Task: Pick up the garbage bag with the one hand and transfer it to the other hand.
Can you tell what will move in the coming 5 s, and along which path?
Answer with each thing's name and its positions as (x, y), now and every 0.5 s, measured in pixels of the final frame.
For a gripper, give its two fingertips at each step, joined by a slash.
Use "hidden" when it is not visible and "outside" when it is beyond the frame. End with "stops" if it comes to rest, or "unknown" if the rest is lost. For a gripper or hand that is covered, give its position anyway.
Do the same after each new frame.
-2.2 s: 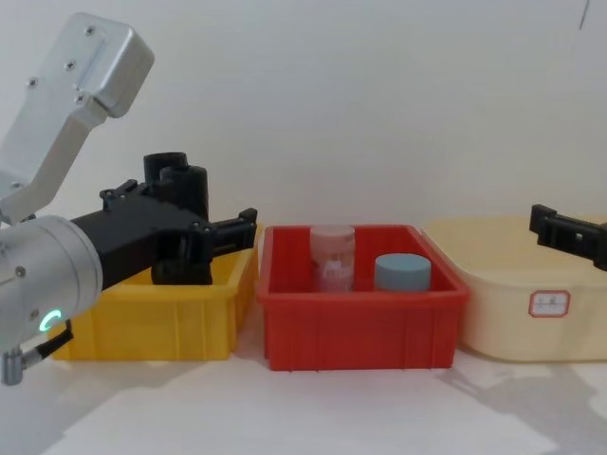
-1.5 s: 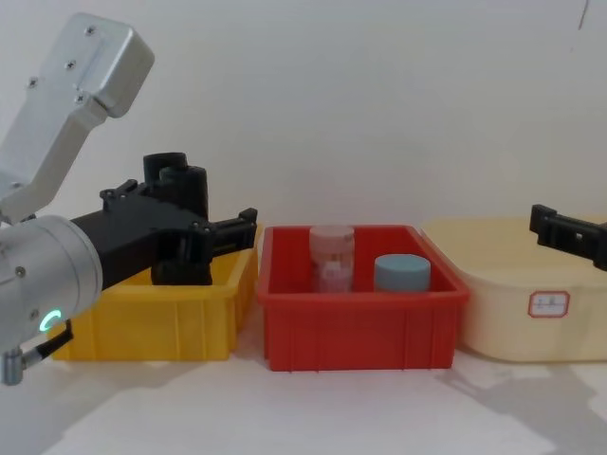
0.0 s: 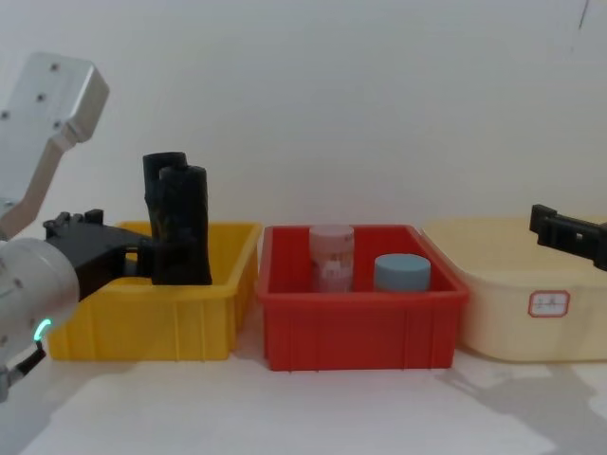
black garbage bag roll: (184, 251) (185, 251) (185, 250) (190, 235) (209, 152) (280, 101) (370, 84) (477, 115) (486, 138) (487, 144) (488, 147)
robot's left gripper: (103, 211)/(186, 231) (134, 220)/(211, 237) (157, 210)/(222, 223) (183, 189)/(219, 195) (202, 101)/(232, 106) (265, 22)/(295, 27) (381, 10)/(412, 15) (482, 51)/(515, 56) (493, 78)/(525, 84) (495, 84)/(527, 91) (495, 87)/(527, 94)
robot's right gripper: (533, 221)/outside (533, 221)/outside (533, 221)/outside (533, 221)/outside (533, 221)/outside (533, 221)/outside (533, 221)/outside (533, 221)/outside (526, 222)/outside (476, 225)/(557, 210) (459, 218)/(536, 206)

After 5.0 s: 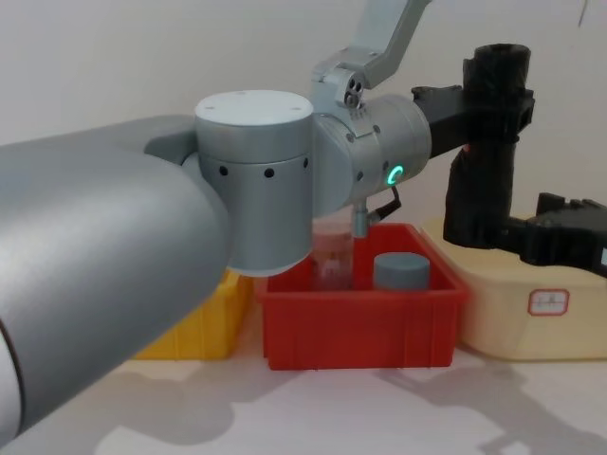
robot's right gripper: (459, 218)/(536, 206) (452, 192)/(527, 184) (420, 190)/(494, 183) (412, 197)/(483, 190) (432, 196)/(474, 192) (459, 189)/(468, 188) (466, 182)/(484, 181) (456, 181)/(508, 179) (441, 185)/(514, 181) (429, 184)/(501, 179) (425, 173)/(495, 168)

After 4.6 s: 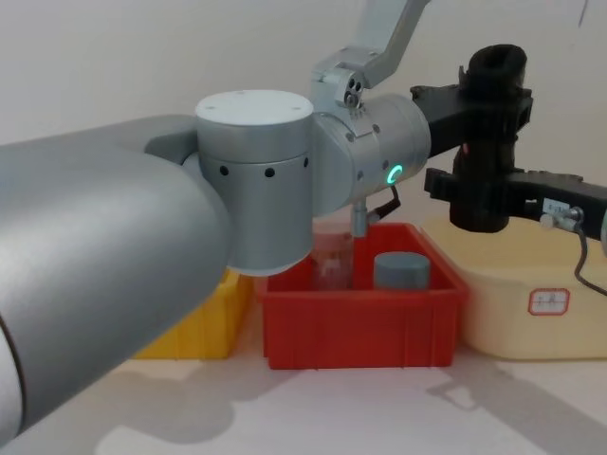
black garbage bag roll: (488, 139) (487, 137) (487, 138) (489, 142) (490, 142) (492, 142) (494, 138) (497, 132) (500, 125) (505, 118) (506, 119)
robot's left gripper: (495, 87)/(527, 94) (494, 87)/(526, 94) (497, 88)/(529, 95) (497, 88)/(528, 95) (496, 88)/(528, 94) (496, 86)/(528, 91) (496, 93)/(528, 97) (496, 94)/(528, 97) (501, 70)/(534, 70) (508, 60)/(541, 59) (506, 65)/(539, 64)
robot's right gripper: (428, 182)/(500, 177) (425, 172)/(496, 167) (432, 174)/(502, 169) (448, 176)/(520, 172) (448, 178)/(521, 173) (445, 175)/(518, 171) (451, 170)/(525, 167) (459, 169)/(534, 166) (461, 175)/(536, 170) (471, 172)/(546, 163) (491, 158)/(568, 144)

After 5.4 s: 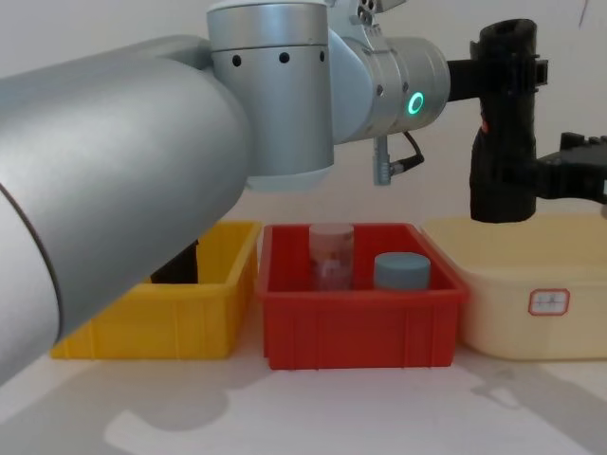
black garbage bag roll: (505, 121) (505, 122) (505, 122) (507, 123) (511, 125) (523, 125) (546, 119) hidden hidden hidden hidden
robot's left gripper: (506, 67)/(539, 66) (506, 67)/(539, 66) (506, 68)/(539, 67) (505, 68)/(539, 67) (505, 68)/(539, 67) (487, 68)/(561, 66) (480, 69)/(568, 66) (480, 69)/(568, 66) (465, 68)/(552, 65) (402, 67)/(487, 65) (323, 67)/(406, 69)
robot's right gripper: (484, 160)/(559, 144) (465, 165)/(537, 148) (451, 157)/(521, 141) (459, 148)/(502, 138) (468, 151)/(506, 141) (476, 150)/(515, 141) (513, 141)/(552, 133) (602, 143)/outside outside (575, 78)/outside (476, 76)/(550, 55)

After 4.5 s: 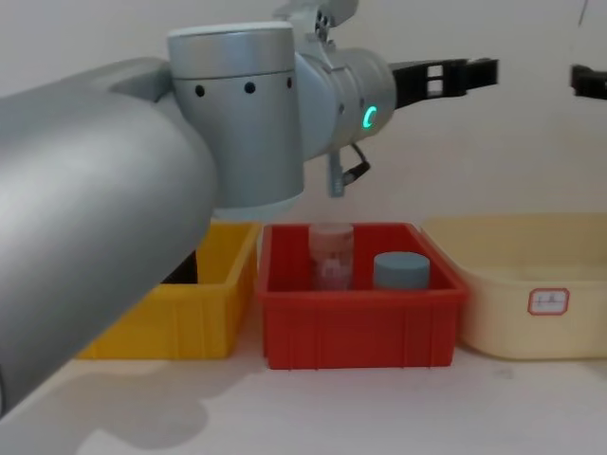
robot's left gripper: (402, 67)/(487, 65) (323, 67)/(406, 69) (240, 67)/(324, 73) (167, 64)/(255, 74) (140, 62)/(229, 73) (133, 62)/(222, 73) stops
robot's right gripper: (575, 78)/outside (476, 76)/(550, 55) (393, 143)/(465, 122) (375, 180)/(446, 159) (379, 198)/(448, 178) (391, 215)/(459, 196) (384, 235)/(452, 216) (370, 252)/(437, 235) (374, 271)/(440, 255) (382, 269)/(447, 255) (375, 271)/(440, 256)

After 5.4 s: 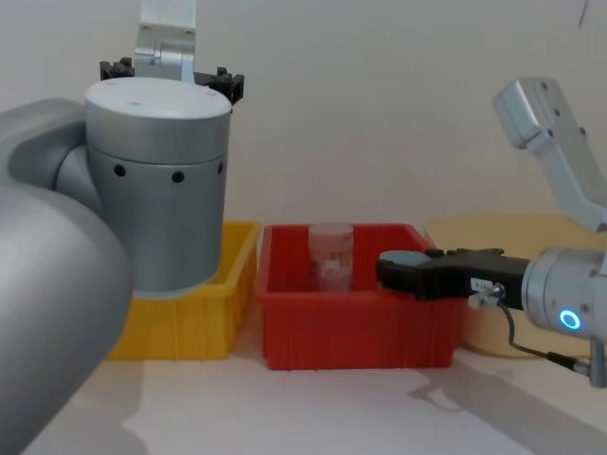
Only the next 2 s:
toothpick jar with blue lid: (404, 298) (406, 281) (434, 226) (512, 169) (571, 224)
robot's right gripper: (378, 273)/(425, 260) (383, 260)/(425, 248) (407, 198)/(450, 187) (489, 140)/(534, 132) (554, 147)/outside

